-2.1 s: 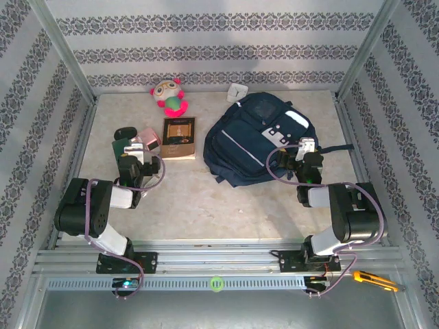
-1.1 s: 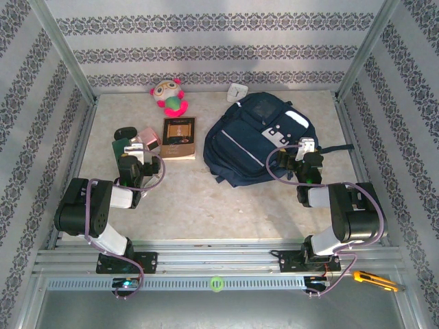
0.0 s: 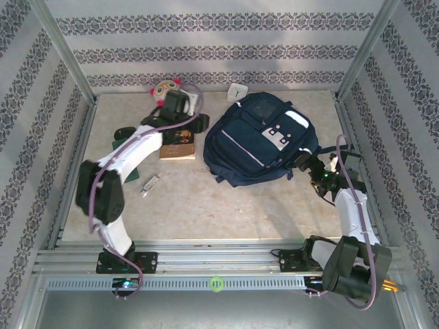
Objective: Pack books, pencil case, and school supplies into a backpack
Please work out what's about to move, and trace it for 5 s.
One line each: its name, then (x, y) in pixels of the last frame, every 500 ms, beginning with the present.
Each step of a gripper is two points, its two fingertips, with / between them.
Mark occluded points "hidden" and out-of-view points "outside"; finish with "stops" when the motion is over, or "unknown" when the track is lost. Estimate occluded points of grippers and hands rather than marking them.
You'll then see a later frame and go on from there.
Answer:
navy blue backpack: (259, 140) (258, 142) (255, 153) (245, 163) (237, 164) (237, 164) (237, 163) (235, 161) (231, 160) (228, 159) (229, 156)
robot's left gripper: (190, 116)/(203, 116) (211, 138)/(215, 138) (209, 172)/(212, 172) (207, 191)/(211, 191) (197, 177)/(209, 180) (231, 171)/(238, 187) (246, 172)/(251, 188) (249, 168)/(249, 168) (237, 153)/(237, 153) (234, 144)/(234, 144) (234, 141)/(234, 141)
robot's right gripper: (299, 162)/(311, 180) (287, 158)/(296, 170) (282, 161)/(291, 171) (267, 166)/(277, 175) (262, 160)/(276, 169) (283, 161)/(299, 170) (283, 165)/(299, 173) (282, 165)/(298, 167) (284, 176)/(294, 169) (278, 172)/(286, 163) (276, 156)/(278, 153)

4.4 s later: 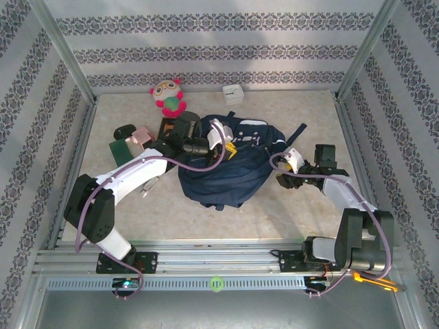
navy blue backpack: (228, 160) (229, 157) (229, 154) (229, 153) (229, 153) (228, 152) (226, 151) (224, 150) (222, 149) (220, 148) (219, 148)
robot's left gripper: (234, 146)/(234, 146) (234, 141)/(234, 142) (231, 135)/(231, 135) (231, 132)/(231, 133) (230, 131)/(231, 132) (231, 132)/(231, 132) (227, 128)/(227, 129) (227, 129)/(227, 130) (223, 128)/(223, 128) (222, 126)/(222, 126) (220, 119)/(221, 119)
robot's right gripper: (278, 175)/(286, 167) (275, 157)/(279, 152) (275, 157)/(276, 156) (270, 159)/(274, 158) (270, 161)/(275, 160) (269, 157)/(271, 157) (262, 158)/(262, 158) (270, 156)/(277, 157) (259, 155)/(266, 154) (257, 153)/(257, 153) (253, 156)/(253, 156)

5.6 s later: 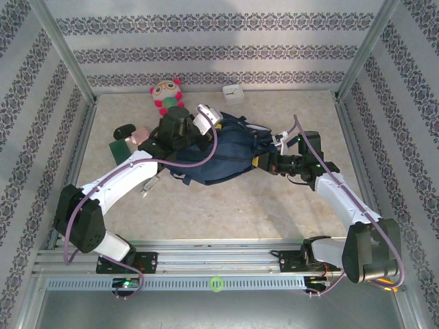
robot's left gripper: (215, 121)/(216, 121) (208, 130)/(218, 138) (210, 146)/(224, 164) (219, 152)/(219, 152) (219, 149)/(220, 149) (221, 147)/(222, 148) (224, 149)/(224, 149) (221, 147)/(222, 147) stops
robot's right gripper: (253, 162)/(253, 162) (256, 156)/(256, 156) (255, 157)/(255, 157) (255, 161)/(255, 161) (251, 164)/(251, 164) (246, 163)/(246, 163) (264, 153)/(264, 153) (272, 143)/(279, 148) (251, 160)/(260, 161) (244, 161)/(250, 161) (245, 160)/(245, 160)

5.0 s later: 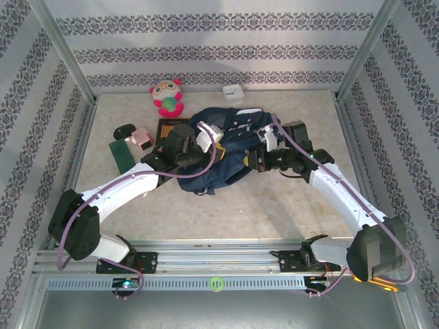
navy blue backpack: (226, 147) (228, 147) (228, 149) (228, 150) (228, 151) (227, 151) (225, 152) (224, 152) (228, 153) (237, 156) (241, 158)
robot's left gripper: (220, 144)/(221, 144) (223, 145)/(224, 145) (226, 149)/(227, 149) (229, 152)/(230, 153) (215, 143)/(224, 149) (217, 181)/(228, 181) (225, 180)/(234, 178) (224, 174)/(230, 172) (227, 175)/(227, 175) (204, 182)/(204, 182) (202, 189)/(202, 189)
robot's right gripper: (245, 160)/(245, 160) (227, 167)/(230, 167) (253, 146)/(261, 156) (241, 139)/(245, 150) (242, 154)/(242, 154) (237, 159)/(237, 159) (236, 157)/(236, 157) (233, 157)/(233, 157) (235, 159)/(235, 159) (254, 158)/(254, 158) (261, 153)/(265, 161)

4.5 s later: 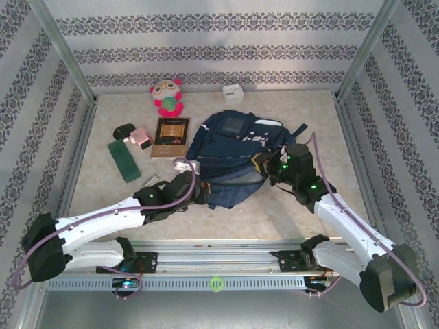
navy blue backpack: (237, 156) (241, 158) (244, 161) (246, 162) (246, 162) (246, 162) (246, 162) (246, 163) (245, 165) (245, 168) (244, 170)
robot's left gripper: (204, 182)/(204, 182) (202, 188)/(202, 188) (214, 195)/(214, 195) (220, 193)/(220, 193) (210, 197)/(218, 198) (212, 200)/(223, 200) (212, 198)/(219, 198) (215, 201)/(215, 201) (218, 206)/(218, 206) (219, 202)/(219, 202) (214, 198)/(214, 198)
robot's right gripper: (254, 158)/(254, 158) (261, 153)/(264, 161) (271, 160)/(285, 159) (230, 201)/(233, 184) (237, 196)/(241, 178) (242, 198)/(246, 180) (242, 198)/(246, 181) (239, 203)/(242, 185) (229, 205)/(231, 188) (226, 208)/(227, 191) (226, 201)/(226, 201)

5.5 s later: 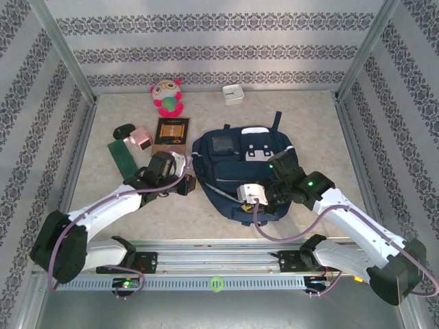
navy blue backpack: (245, 173) (247, 170) (245, 165) (245, 164) (245, 164) (246, 161) (247, 156) stops
robot's left gripper: (194, 178)/(194, 178) (189, 166)/(193, 165) (168, 149)/(181, 147) (167, 160)/(180, 157) (191, 182)/(199, 178) (203, 183)/(206, 181) (190, 154)/(200, 148) (161, 143)/(171, 136) (162, 138)/(171, 131) (151, 132)/(161, 125) (150, 139)/(160, 133)
robot's right gripper: (242, 205)/(242, 205) (245, 200)/(245, 200) (234, 197)/(234, 192) (230, 183)/(236, 168) (252, 186)/(264, 189) (256, 182)/(267, 188) (247, 151)/(261, 155) (188, 146)/(202, 148) (176, 144)/(189, 148) stops

